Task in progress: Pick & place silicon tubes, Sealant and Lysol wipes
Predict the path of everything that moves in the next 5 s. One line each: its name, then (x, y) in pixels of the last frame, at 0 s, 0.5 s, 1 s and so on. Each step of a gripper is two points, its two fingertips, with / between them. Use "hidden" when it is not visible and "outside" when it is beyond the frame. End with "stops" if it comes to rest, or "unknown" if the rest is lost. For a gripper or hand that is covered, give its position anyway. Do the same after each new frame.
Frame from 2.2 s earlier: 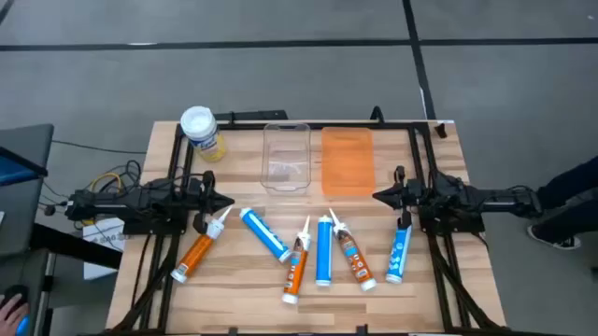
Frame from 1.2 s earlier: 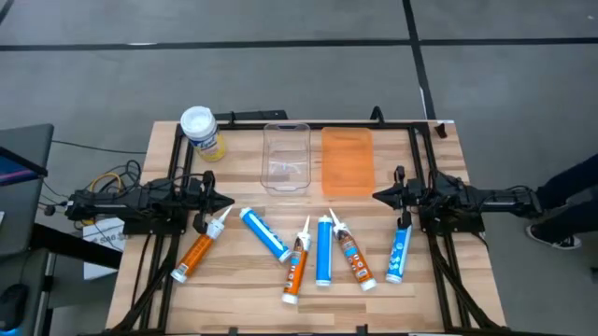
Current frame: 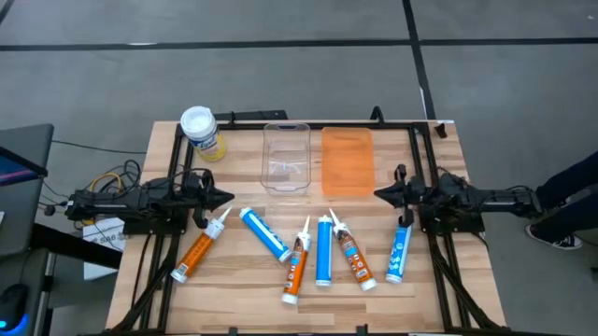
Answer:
robot's right gripper: (374, 193)/(374, 193) (388, 179)/(388, 179) (392, 167)/(392, 167) (388, 168)/(388, 168) (374, 200)/(374, 200) (357, 222)/(359, 217) (355, 243)/(363, 235) (354, 255)/(362, 247) (353, 256)/(360, 249) (348, 255)/(362, 243) (342, 258)/(356, 244)

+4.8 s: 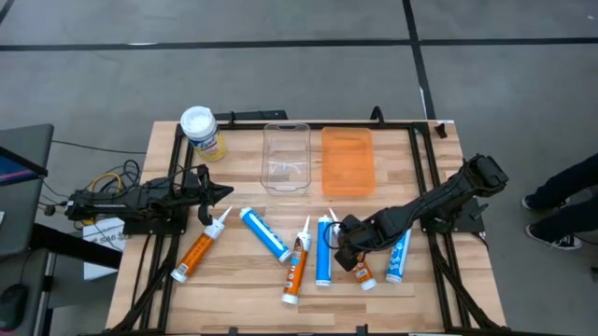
orange sealant tube with white nozzle: (354, 254) (355, 252) (356, 251) (355, 219) (354, 167) (354, 155) (355, 153) (356, 155) (358, 157) stops
robot's right gripper: (344, 257)/(357, 242) (344, 258)/(357, 246) (348, 254)/(356, 247) (341, 229)/(351, 227) (344, 162)/(353, 160) (341, 153)/(351, 151) (350, 153)/(361, 152) (354, 151)/(364, 150) (353, 158)/(363, 157) stops

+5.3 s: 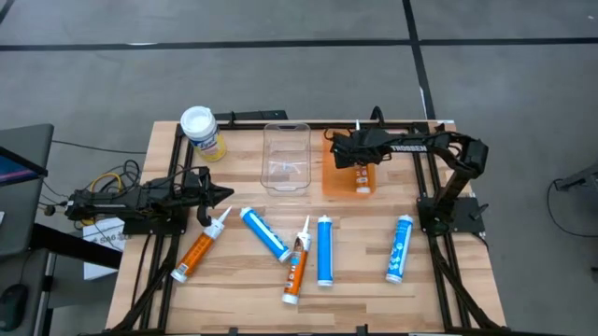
robot's left gripper: (234, 192)/(234, 192) (234, 192)/(234, 192) (226, 192)/(226, 192) (232, 191)/(232, 191) (221, 211)/(221, 211) (206, 222)/(206, 222) (207, 223)/(207, 223) (203, 225)/(206, 229) (202, 220)/(211, 225) (201, 234)/(210, 241) (199, 236)/(208, 244)
robot's right gripper: (354, 159)/(368, 157) (347, 157)/(360, 150) (356, 164)/(363, 157) (368, 183)/(370, 179) (374, 188)/(376, 183) stops

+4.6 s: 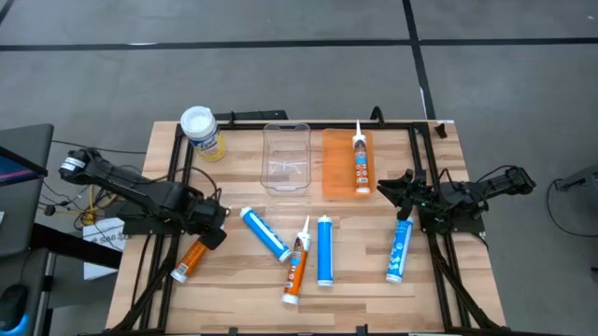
orange sealant tube with white nozzle: (200, 248) (200, 248) (200, 248) (200, 248) (200, 248) (200, 248) (202, 249) (201, 243) (207, 228) (246, 196) (285, 164)
robot's left gripper: (200, 235)/(209, 242) (199, 237)/(208, 244) (201, 238)/(209, 246) (198, 238)/(206, 247) (194, 238)/(204, 250) (196, 238)/(210, 251) (201, 236)/(215, 249) (207, 236)/(215, 244) (210, 215)/(220, 222) (249, 165)/(256, 173) (294, 148)/(300, 156)
robot's right gripper: (376, 187)/(377, 183) (376, 187)/(377, 183) (376, 187)/(377, 183) (376, 187)/(377, 183) (376, 187)/(377, 183) (376, 187)/(377, 183) (376, 187)/(377, 183) (376, 187)/(377, 183) (379, 184)/(379, 180) (383, 183)/(381, 179) (367, 183)/(368, 173)

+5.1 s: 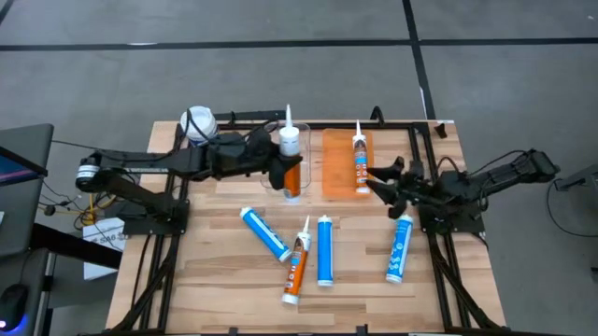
orange sealant tube with white nozzle: (291, 160) (297, 157) (297, 155) (297, 154) (298, 153) (299, 151) (313, 139) (326, 127) (336, 139) (342, 152) (350, 153)
robot's left gripper: (298, 148)/(303, 156) (306, 142)/(309, 153) (306, 140)/(309, 152) (306, 140)/(309, 152) (306, 140)/(309, 152) (301, 138)/(305, 151) (279, 128)/(284, 141) (263, 134)/(270, 146) (251, 142)/(260, 152) (248, 144)/(257, 155) (246, 146)/(255, 157)
robot's right gripper: (363, 181)/(364, 170) (323, 175)/(328, 159) (306, 177)/(309, 159) (290, 177)/(292, 159) (292, 168)/(293, 158) (292, 166)/(294, 156) (295, 147)/(299, 139) (313, 132)/(321, 126) (330, 148)/(340, 147) (338, 155)/(348, 155) (346, 157)/(356, 157)

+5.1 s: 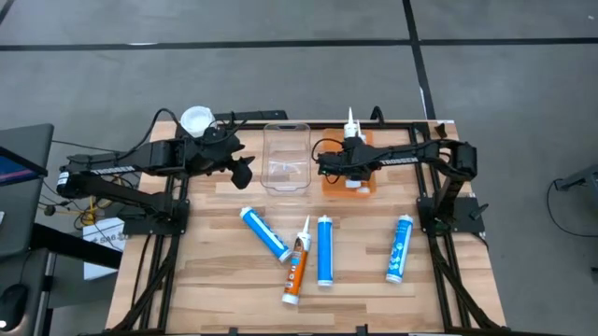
robot's left gripper: (246, 146)/(255, 157) (246, 146)/(255, 157) (246, 146)/(255, 157) (246, 146)/(255, 157) (246, 148)/(255, 159) (252, 167)/(258, 178) (275, 205)/(279, 217) (293, 223)/(300, 231) (303, 233)/(311, 239) (305, 230)/(313, 237) (312, 229)/(320, 240)
robot's right gripper: (347, 155)/(358, 155) (348, 157)/(358, 157) (346, 164)/(357, 163) (345, 163)/(359, 162) (346, 157)/(360, 154) (353, 173)/(365, 163) (356, 189)/(367, 177) (373, 186)/(384, 173) stops

